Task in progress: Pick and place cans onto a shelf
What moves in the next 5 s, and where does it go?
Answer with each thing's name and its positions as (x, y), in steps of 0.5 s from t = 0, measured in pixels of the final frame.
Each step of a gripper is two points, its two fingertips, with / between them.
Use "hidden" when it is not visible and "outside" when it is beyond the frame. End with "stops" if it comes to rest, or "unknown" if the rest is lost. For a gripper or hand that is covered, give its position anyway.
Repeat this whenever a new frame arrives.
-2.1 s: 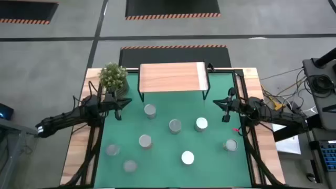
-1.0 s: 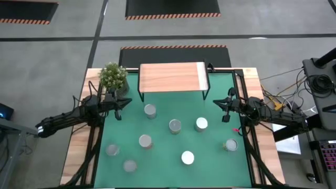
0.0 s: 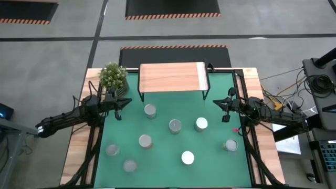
robot's left gripper: (132, 100)/(132, 100) (132, 100)/(132, 100) (131, 98)/(131, 98) (127, 95)/(127, 95) (125, 93)/(125, 93) (120, 91)/(120, 91) (112, 89)/(112, 89) (117, 90)/(117, 90) (128, 87)/(128, 87) stops
robot's right gripper: (211, 103)/(211, 103) (211, 103)/(211, 103) (211, 103)/(211, 103) (212, 101)/(212, 101) (213, 99)/(213, 99) (214, 96)/(214, 96) (208, 94)/(208, 94) (203, 94)/(203, 94) (195, 102)/(195, 102) (190, 113)/(190, 113) (188, 117)/(188, 117)

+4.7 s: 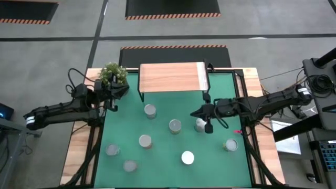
green-labelled can: (175, 127) (175, 127) (175, 127) (175, 127) (175, 127) (175, 127) (175, 127) (175, 126) (175, 114) (172, 88) (171, 82)
robot's right gripper: (190, 115)/(190, 115) (186, 118)/(186, 118) (183, 121)/(183, 121) (183, 123)/(182, 121) (178, 128)/(178, 117) (175, 131)/(174, 118) (175, 131)/(176, 118) (175, 130)/(175, 120) (177, 123)/(175, 111) (174, 91)/(174, 80) (173, 85)/(173, 74)

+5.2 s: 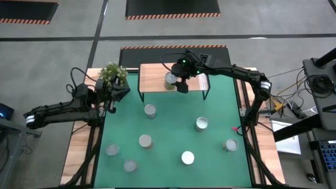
green-labelled can: (171, 81) (172, 79) (172, 79) (172, 77) (172, 76) (167, 73) (162, 71) (159, 69) (157, 68) (154, 67) (152, 66)
robot's right gripper: (172, 84)/(172, 74) (172, 82)/(173, 70) (175, 78)/(177, 66) (176, 89)/(176, 87) (178, 75)/(178, 75) (179, 68)/(179, 68) (170, 71)/(170, 71) (167, 71)/(167, 71) (161, 69)/(161, 69) (159, 68)/(159, 68) (157, 67)/(157, 67)

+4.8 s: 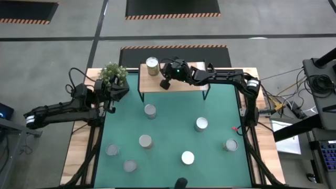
green-labelled can: (152, 66) (151, 66) (150, 65) (150, 65) (149, 65) (148, 65) stops
robot's left gripper: (129, 89)/(129, 89) (129, 89)/(129, 89) (128, 89)/(128, 89) (128, 90)/(128, 90) (126, 90)/(126, 90) (126, 91)/(126, 91) (126, 91)/(126, 91) (128, 91)/(128, 91) (145, 92)/(145, 92) (143, 83)/(143, 83) (141, 70)/(141, 70)
robot's right gripper: (160, 70)/(160, 70) (158, 69)/(158, 69) (157, 63)/(157, 63) (158, 63)/(158, 63) (155, 64)/(155, 64) (154, 64)/(154, 64) (153, 66)/(153, 66) (166, 83)/(166, 83) (185, 106)/(185, 106) (195, 102)/(195, 102) (195, 103)/(195, 103)

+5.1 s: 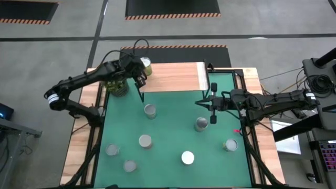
robot's left gripper: (141, 70)/(141, 70) (143, 69)/(143, 69) (146, 62)/(146, 62) (144, 58)/(144, 58) (148, 70)/(148, 70) (153, 102)/(153, 102) (151, 128)/(151, 128) (146, 141)/(147, 141) (140, 141)/(150, 145) (138, 137)/(151, 142) (141, 138)/(153, 142)

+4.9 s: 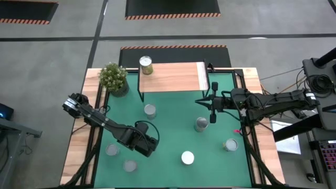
red-labelled can: hidden hidden hidden hidden hidden hidden (158, 140) (162, 115) (164, 85) (164, 76) (165, 78)
robot's left gripper: (141, 138)/(153, 142) (142, 138)/(152, 142) (142, 139)/(150, 142) (142, 138)/(151, 142) (143, 138)/(154, 142) (144, 139)/(154, 143) (150, 136)/(158, 145) (162, 111)/(165, 124) (161, 71)/(166, 81) (162, 70)/(167, 79) (163, 69)/(169, 79)

